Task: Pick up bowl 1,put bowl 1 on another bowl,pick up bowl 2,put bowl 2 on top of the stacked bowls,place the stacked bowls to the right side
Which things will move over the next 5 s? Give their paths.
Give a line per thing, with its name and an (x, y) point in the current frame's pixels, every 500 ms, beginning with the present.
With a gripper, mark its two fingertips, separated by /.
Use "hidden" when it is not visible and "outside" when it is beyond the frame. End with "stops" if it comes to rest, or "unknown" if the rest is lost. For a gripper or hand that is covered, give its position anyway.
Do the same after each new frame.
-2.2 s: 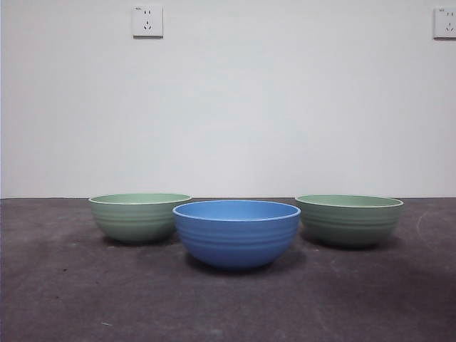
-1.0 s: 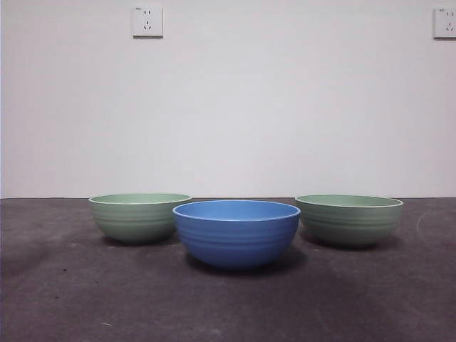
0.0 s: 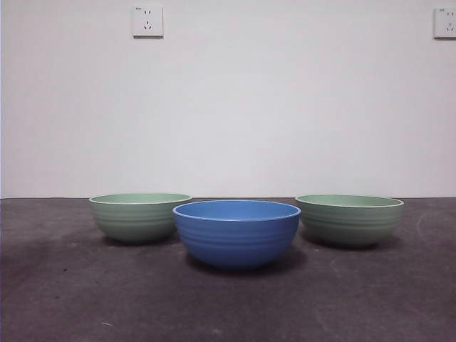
green bowl: (349, 221) (349, 221) (349, 221) (349, 221) (350, 221) (350, 209) (323, 157) (256, 165) (240, 205) (237, 215) (237, 215)
left gripper: outside outside outside outside outside outside outside outside outside (22, 146)/(73, 119) (69, 195)/(124, 187)
right gripper: outside (447, 10)/(455, 21) (432, 47)/(455, 68) (391, 126)/(451, 148) (382, 183)/(428, 199) (389, 201)/(400, 207) (363, 156)/(372, 158) (299, 162)/(307, 164) (279, 187)/(295, 190) (297, 125)/(325, 135) (365, 7)/(394, 26)

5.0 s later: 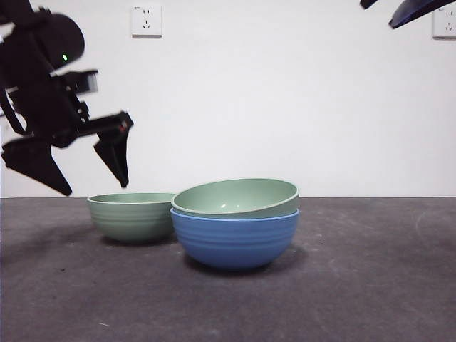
green bowl: (237, 215) (237, 215) (237, 215) (237, 215) (237, 215) (237, 215) (237, 215) (235, 214) (268, 190) (328, 173) (355, 204)
green bowl: (140, 217) (137, 216) (161, 186) (204, 141) (234, 197) (235, 200) (235, 200) (234, 199) (268, 175) (329, 159) (355, 190)
blue bowl: (237, 234) (237, 234) (237, 234) (237, 234) (237, 234) (237, 234) (237, 234) (235, 235) (267, 211) (328, 190) (355, 220)
left gripper: (69, 194)/(125, 186) (85, 207)/(107, 204) (118, 178)/(123, 177) (159, 130)/(164, 129) (186, 180)/(191, 180) (161, 167)/(202, 163) (140, 72)/(182, 56) outside outside outside outside
right gripper: (363, 7)/(392, 26) (387, 15)/(417, 30) (391, 18)/(422, 34) (394, 21)/(425, 36) (402, 26)/(433, 41) (377, 41)/(437, 67) (283, 138)/(345, 168) (265, 212)/(307, 231) (302, 189)/(325, 196) (359, 170)/(380, 178) (385, 200)/(408, 209)

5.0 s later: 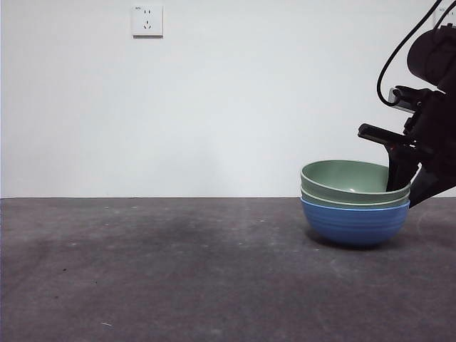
right gripper: (385, 200)/(407, 209) (376, 185)/(425, 201) (435, 73)/(451, 92) outside outside outside outside outside outside outside outside

